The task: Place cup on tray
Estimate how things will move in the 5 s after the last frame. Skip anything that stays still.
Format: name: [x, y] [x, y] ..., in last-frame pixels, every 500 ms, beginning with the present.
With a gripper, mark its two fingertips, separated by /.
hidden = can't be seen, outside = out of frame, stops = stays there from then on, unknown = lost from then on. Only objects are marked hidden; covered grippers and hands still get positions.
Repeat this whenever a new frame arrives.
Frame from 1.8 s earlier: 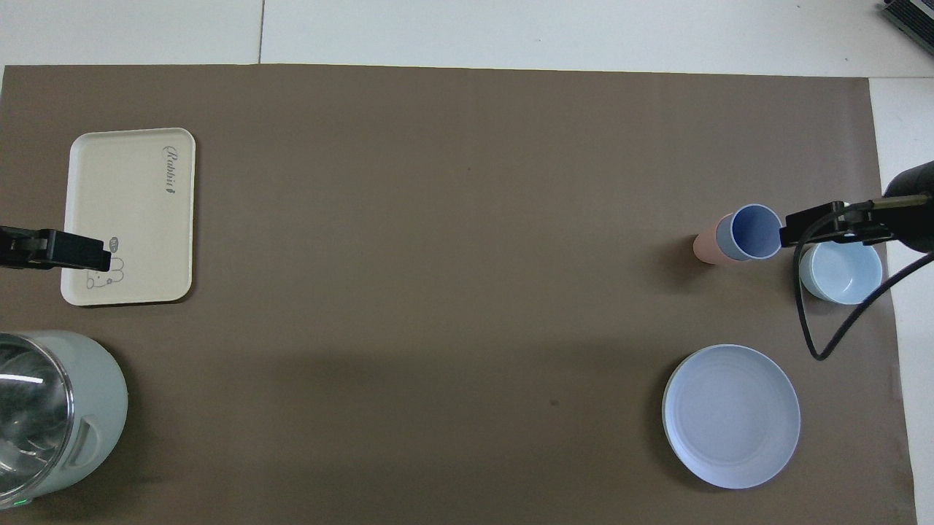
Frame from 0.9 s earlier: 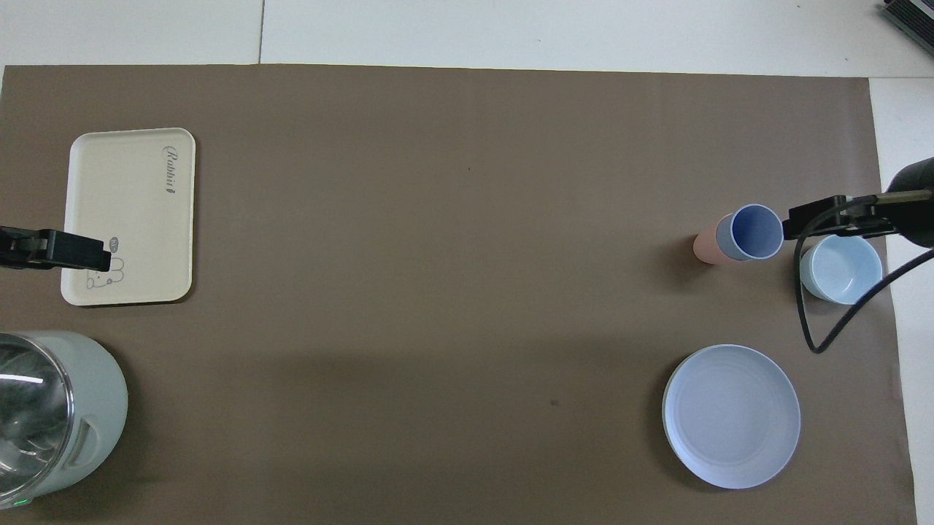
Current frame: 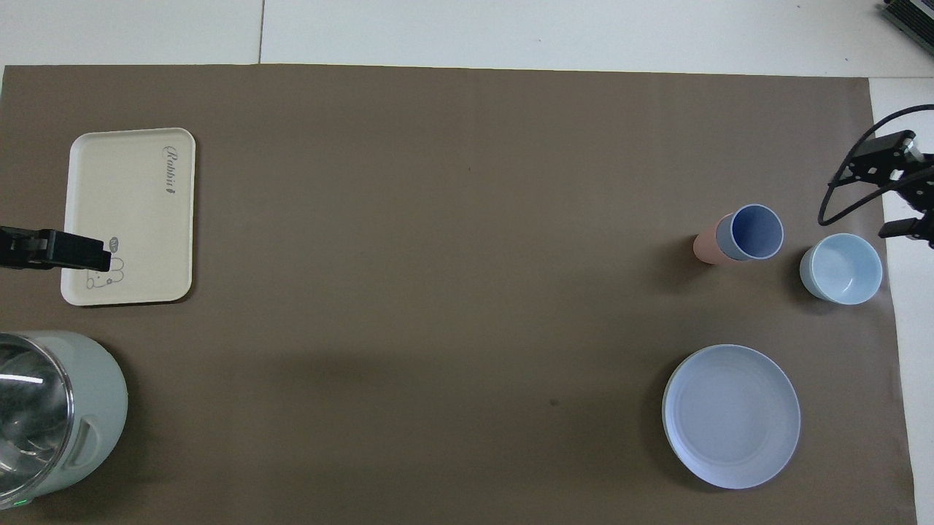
blue cup: [740, 238] [740, 238] [740, 238] [740, 238] [740, 238] [737, 239] [732, 236] [686, 223] [593, 213] [524, 221] [508, 228]
pink cup: [730, 242] [730, 242] [730, 242] [730, 242] [730, 242] [727, 242] [723, 239] [679, 227] [591, 218] [525, 227] [510, 234]
robot's left gripper: [102, 260]/[20, 259] [102, 260]/[20, 259] [102, 260]/[20, 259] [108, 262]/[27, 260] [107, 263]/[26, 261] [109, 265]/[29, 263] [110, 266]/[30, 264] [134, 245]/[59, 250] [307, 219]/[237, 242] [430, 199]/[388, 228] [463, 183]/[427, 214]
robot's right gripper: [881, 227]/[834, 180] [830, 218]/[798, 171] [799, 234]/[778, 187] [763, 243]/[747, 197] [730, 263]/[716, 217] [718, 268]/[708, 221] [712, 266]/[703, 225] [673, 253]/[663, 208] [581, 251]/[574, 203] [526, 264]/[519, 213] [513, 271]/[506, 216]

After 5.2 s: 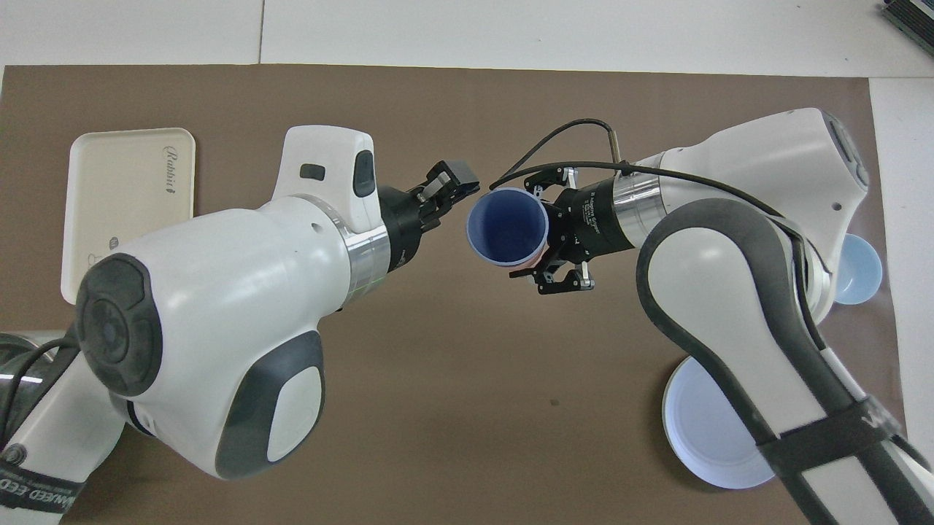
blue cup: [508, 229] [504, 226] [509, 224] [506, 222] [499, 221] [436, 213] [303, 196] [170, 194] [117, 205] [122, 223] [123, 225]
pink cup: [509, 235] [507, 232] [511, 230] [512, 227] [511, 227] [543, 224] [618, 215] [689, 225] [726, 243] stops
robot's left gripper: [471, 178]/[435, 212] [480, 181]/[445, 214] [500, 228]/[478, 244] [480, 235]/[475, 238] [473, 236]/[469, 239] [426, 230]/[422, 233] [273, 203]/[270, 206] [107, 204]/[104, 206] [78, 204]/[75, 205] [90, 229]/[87, 230] [99, 216]/[56, 221]
robot's right gripper: [513, 271]/[506, 216] [510, 267]/[504, 212] [513, 265]/[507, 211] [513, 261]/[508, 207] [511, 260]/[506, 205] [521, 254]/[519, 199] [605, 242]/[607, 193] [678, 254]/[679, 209] [712, 270]/[713, 228] stops

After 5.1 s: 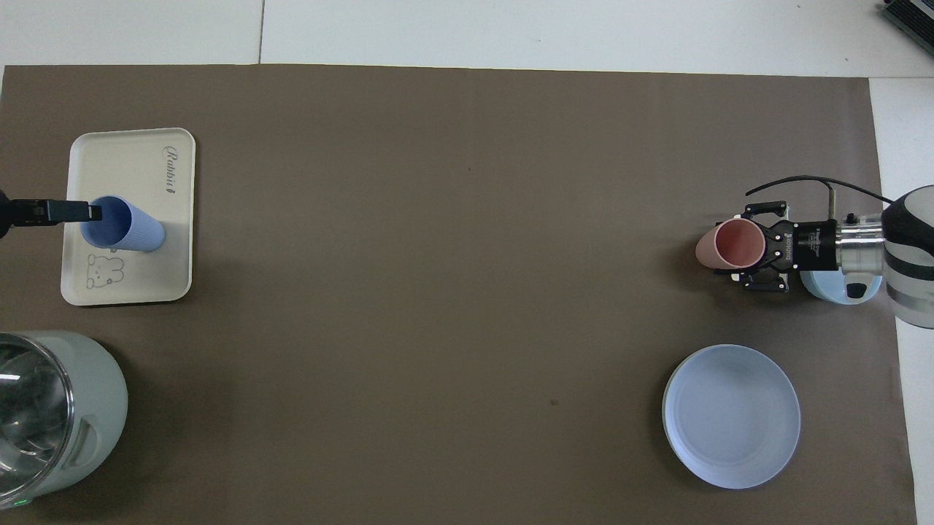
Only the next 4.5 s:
robot's left gripper: [93, 211]/[40, 213] [124, 221]/[58, 205] [232, 256]/[161, 248] [152, 231]/[67, 225] [101, 243]/[17, 235] [108, 249]/[25, 240] [115, 247]/[32, 241] [118, 249]/[36, 245] stops
robot's right gripper: [714, 269]/[715, 227] [738, 275]/[740, 226] [797, 265]/[787, 213] [799, 256]/[759, 212] [755, 258]/[702, 224] [781, 248]/[716, 239] [831, 231]/[758, 226] [857, 219]/[779, 213] [853, 227]/[776, 221] [847, 230]/[770, 226]

